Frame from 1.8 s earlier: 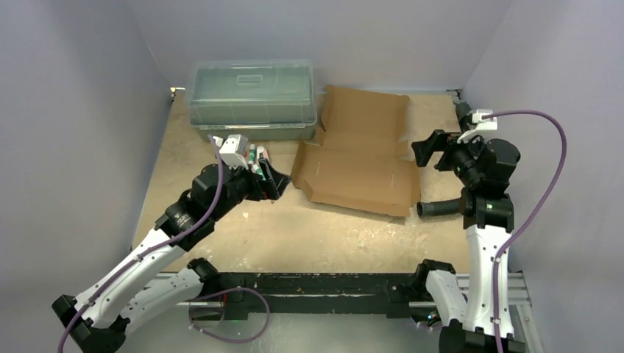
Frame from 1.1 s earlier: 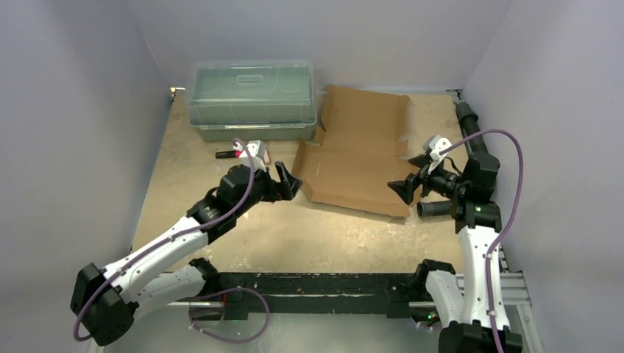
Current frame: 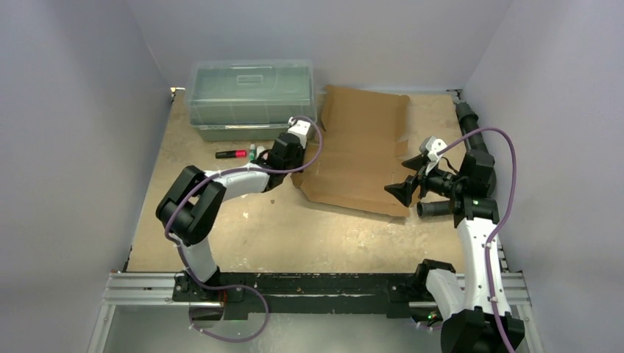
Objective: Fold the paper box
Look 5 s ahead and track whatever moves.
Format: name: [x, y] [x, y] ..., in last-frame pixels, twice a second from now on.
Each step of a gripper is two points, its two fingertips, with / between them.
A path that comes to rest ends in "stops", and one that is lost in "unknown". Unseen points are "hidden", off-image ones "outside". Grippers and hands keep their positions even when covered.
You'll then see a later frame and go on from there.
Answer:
brown cardboard box: [358, 152] [357, 159] [352, 166] [347, 176] [343, 185] [343, 187] [342, 189] [339, 188] [350, 188] [358, 202] [359, 201]
robot's left gripper: [297, 157]/[302, 158] [303, 153]/[304, 153] [300, 145]/[301, 146] [293, 150]/[294, 151] [290, 153]/[291, 154] [291, 153]/[292, 154] [293, 155]/[294, 156] [294, 155]/[294, 156] [301, 155]/[301, 156] [307, 166]/[308, 167] [309, 174]/[310, 174]
robot's right gripper: [385, 185]/[402, 163] [385, 186]/[402, 163] [386, 186]/[402, 163] [394, 169]/[404, 142] [370, 133]/[370, 102] [350, 136]/[345, 113] [348, 132]/[342, 113] [349, 127]/[349, 126] [360, 127]/[360, 127] [366, 147]/[366, 143] [365, 167]/[372, 144]

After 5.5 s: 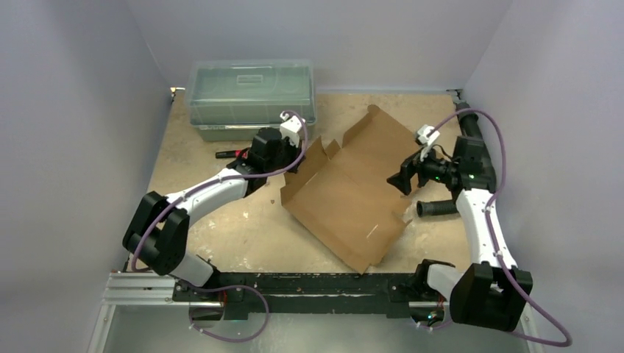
robot's left gripper: [304, 157]/[305, 157] [305, 158]/[305, 158] [267, 143]/[287, 147] [258, 181]/[279, 177] [274, 208]/[290, 197] [293, 225]/[309, 212] [308, 224]/[319, 212] [305, 221]/[318, 213] [279, 199]/[302, 197] [250, 179]/[266, 171] [254, 187]/[269, 181]
robot's right gripper: [387, 179]/[404, 160] [399, 171]/[417, 161] [398, 171]/[416, 160] [397, 172]/[415, 160] [398, 173]/[415, 161] [397, 173]/[415, 161] [397, 173]/[415, 161] [396, 180]/[411, 165] [394, 210]/[401, 181] [395, 202]/[406, 176] [399, 195]/[414, 173]

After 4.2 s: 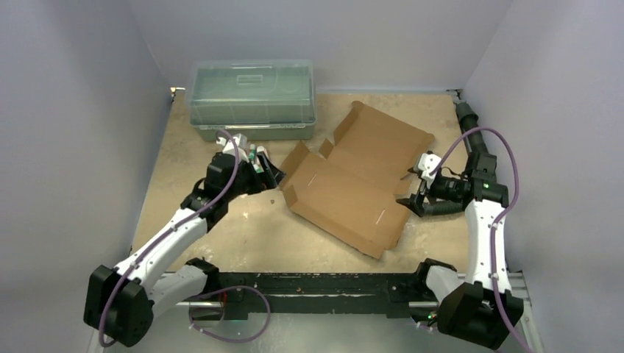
brown cardboard box: [357, 178] [357, 178] [357, 178] [357, 178] [356, 178] [352, 179] [350, 183] [366, 191] [373, 178] [377, 171] [378, 170]
robot's left gripper: [262, 179]/[284, 174] [253, 188]/[268, 179] [270, 190]/[285, 184] [295, 231]/[309, 220] [314, 220]/[317, 217] [306, 208]/[306, 208] [293, 205]/[294, 205] [302, 208]/[303, 208] [304, 189]/[305, 189] [303, 178]/[304, 179] [301, 176]/[302, 177]
robot's right gripper: [397, 199]/[408, 171] [396, 199]/[409, 174] [400, 200]/[414, 178] [395, 191]/[411, 171] [394, 190]/[411, 171] [392, 191]/[408, 170] [390, 182]/[401, 158] [382, 169]/[389, 141] [382, 156]/[387, 124] [388, 150]/[390, 118] [412, 148]/[415, 120]

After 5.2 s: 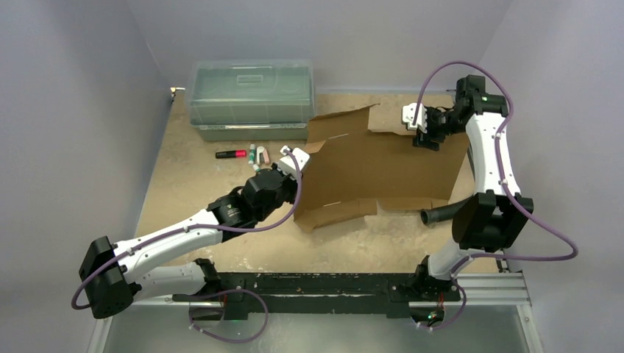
brown cardboard box: [378, 169] [378, 169] [376, 161] [374, 156] [372, 150] [369, 145] [364, 143] [360, 142] [359, 140] [367, 135] [372, 134]
robot's left gripper: [300, 175]/[301, 176] [300, 175]/[301, 176] [293, 172]/[304, 179] [272, 162]/[294, 175] [294, 147]/[313, 173] [309, 145]/[321, 177] [318, 152]/[323, 179] [315, 145]/[317, 158] [312, 145]/[313, 146] [322, 134]/[323, 135] [325, 147]/[326, 148]
robot's right gripper: [413, 145]/[413, 125] [414, 137]/[414, 132] [417, 135]/[417, 134] [417, 137]/[417, 136] [405, 130]/[405, 129] [397, 128]/[397, 128] stops

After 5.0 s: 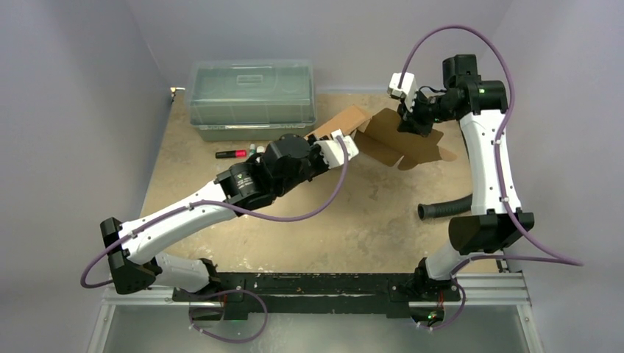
brown cardboard box: [372, 135] [373, 134] [358, 136] [345, 130] [338, 128] [337, 128] [337, 128] [339, 128] [340, 128] [338, 131] [350, 142]
robot's left gripper: [325, 146]/[326, 148] [326, 145]/[327, 146] [313, 148]/[314, 149] [301, 137]/[302, 137] [295, 133]/[296, 133] [296, 133]/[296, 133] [298, 134]/[298, 134] [298, 135]/[299, 135] [298, 135]/[299, 136] [297, 136]/[298, 136] [292, 140]/[293, 141]
robot's right gripper: [397, 129]/[398, 128] [402, 132]/[403, 131] [388, 144]/[393, 132] [397, 138]/[411, 112] [407, 160]/[422, 130] [391, 191]/[401, 162] [382, 166]/[400, 141] [385, 156]/[399, 138] [387, 157]/[396, 144] [393, 147]/[394, 147] [407, 127]/[407, 126]

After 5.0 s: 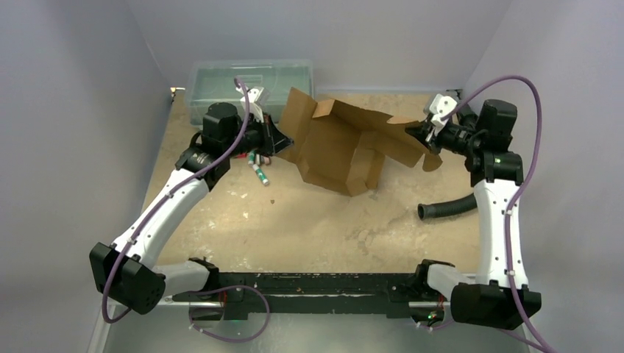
robot's left gripper: [292, 141]/[293, 141] [288, 145]/[290, 145] [273, 138]/[290, 141] [256, 163]/[275, 173] [285, 180]/[294, 185] [296, 178]/[305, 182] [299, 168]/[307, 170] [300, 153]/[306, 154] [298, 144]/[302, 145] [289, 138]/[298, 141] [284, 129]/[298, 134]
robot's right gripper: [407, 128]/[407, 128] [403, 140]/[403, 139] [406, 144]/[406, 143] [406, 147]/[406, 146] [404, 148]/[405, 148] [403, 149]/[403, 149] [398, 157]/[398, 157] [393, 166]/[393, 166] [391, 172]/[391, 172] [396, 162]/[396, 162] [396, 161]/[397, 161]

